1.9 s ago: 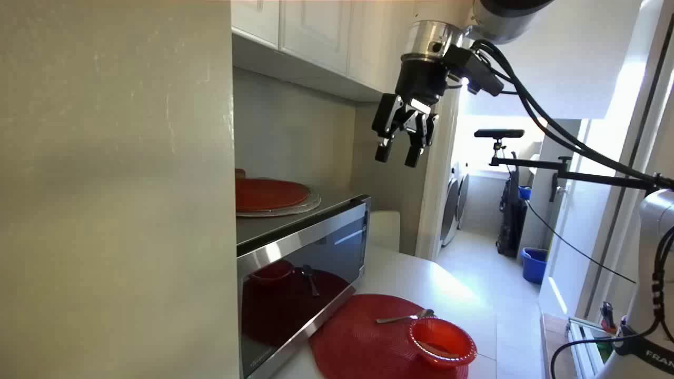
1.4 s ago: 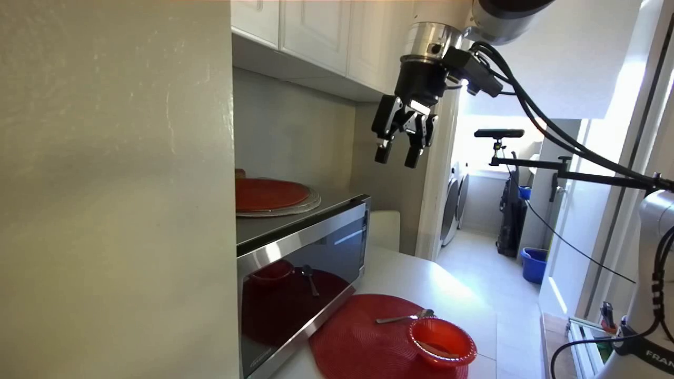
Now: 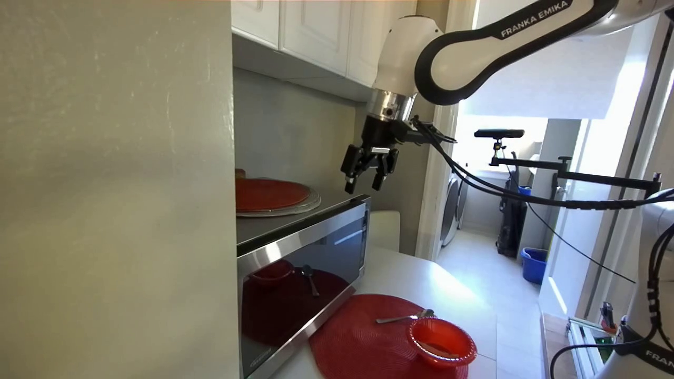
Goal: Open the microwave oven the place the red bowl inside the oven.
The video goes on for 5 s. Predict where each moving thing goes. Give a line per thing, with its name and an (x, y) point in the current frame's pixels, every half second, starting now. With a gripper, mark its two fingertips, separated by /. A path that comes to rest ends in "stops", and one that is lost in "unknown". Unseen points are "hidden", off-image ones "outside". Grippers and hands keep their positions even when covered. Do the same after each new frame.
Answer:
gripper: (374, 189)/(349, 192) (371, 186)/(349, 190) (361, 187)/(354, 191) (351, 189)/(351, 189) (350, 189)/(350, 189) (350, 191)/(350, 191) (350, 195)/(349, 195) (347, 201)/(347, 201) (347, 201)/(347, 202) (350, 203)/(350, 203) (368, 206)/(367, 207)

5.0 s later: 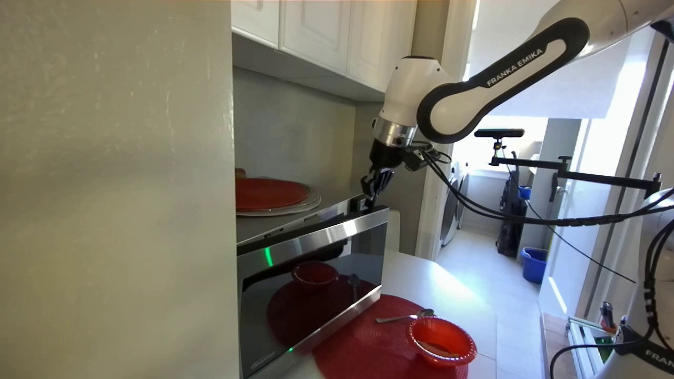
microwave door: (312, 288) (318, 292) (321, 293) (321, 293) (322, 293) (324, 294) (326, 295) stops
gripper: (368, 206)/(367, 207) (378, 203)/(378, 203) (382, 217)/(382, 217) (384, 221)/(383, 221) (386, 225)/(386, 225) (387, 224)/(386, 224) (392, 225)/(392, 226) (398, 227)/(397, 227) (402, 220)/(398, 222) (414, 191)/(401, 195) (446, 195)/(428, 189)

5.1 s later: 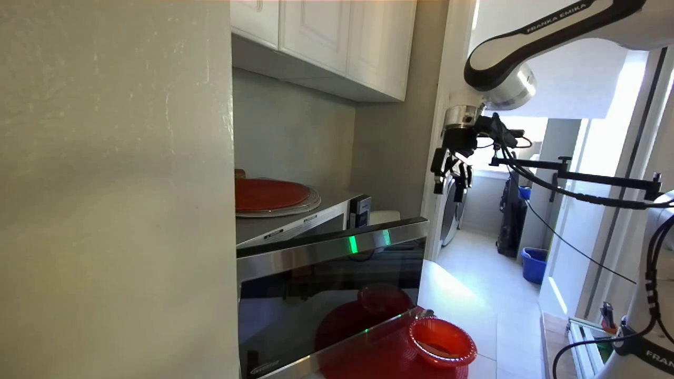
gripper: (457, 202)/(439, 195) (469, 213)/(450, 206) (469, 213)/(450, 206) (475, 222)/(461, 213) (483, 250)/(470, 237) (482, 255)/(469, 243) (472, 270)/(456, 257) (466, 282)/(449, 269) (466, 284)/(449, 272) (458, 302)/(444, 291) (451, 323)/(437, 312)

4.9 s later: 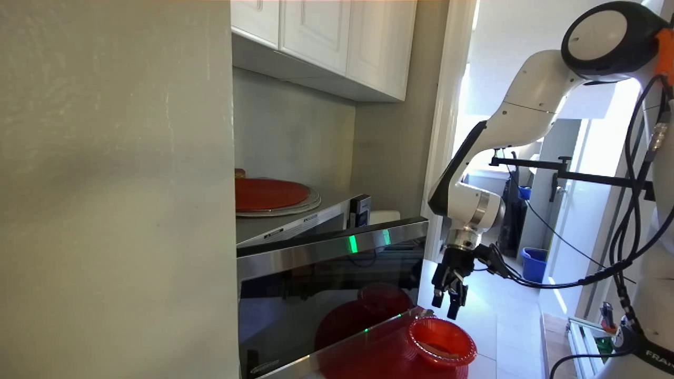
red bowl: (442, 342) (442, 342) (435, 338) (432, 334) (446, 331) (450, 308) (428, 278) (403, 270) (396, 275) stops
gripper: (453, 318)/(438, 308) (446, 326)/(433, 316) (440, 327)/(434, 323) (437, 323)/(436, 322) (444, 318)/(444, 317) (460, 299)/(460, 299) (437, 263)/(436, 263) (413, 265)/(413, 264) (408, 271)/(404, 267) (413, 270)/(402, 259) (437, 250)/(424, 238)

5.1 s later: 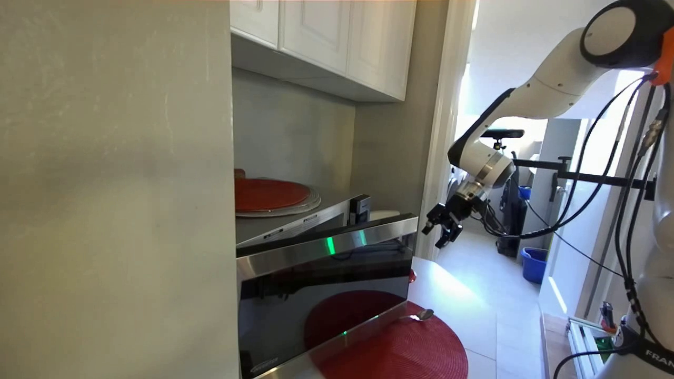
microwave door: (325, 295) (325, 295) (325, 295) (327, 296) (337, 302) (350, 311) (362, 320) (369, 328) stops
gripper: (438, 248)/(425, 236) (428, 236)/(418, 217) (418, 236)/(408, 215) (415, 239)/(406, 218) (432, 248)/(425, 226) (465, 256)/(461, 232) (481, 237)/(482, 209) (446, 244)/(439, 227) (428, 251)/(413, 239) (426, 260)/(408, 249) (424, 261)/(406, 250)

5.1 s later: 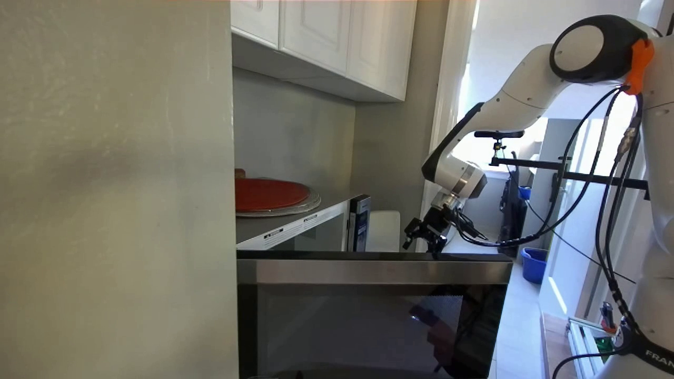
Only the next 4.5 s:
gripper: (424, 261)/(406, 250) (429, 268)/(411, 257) (427, 275)/(409, 263) (416, 276)/(401, 266) (413, 278)/(399, 268) (410, 272)/(398, 261) (407, 262)/(398, 253) (401, 256)/(401, 255) stops

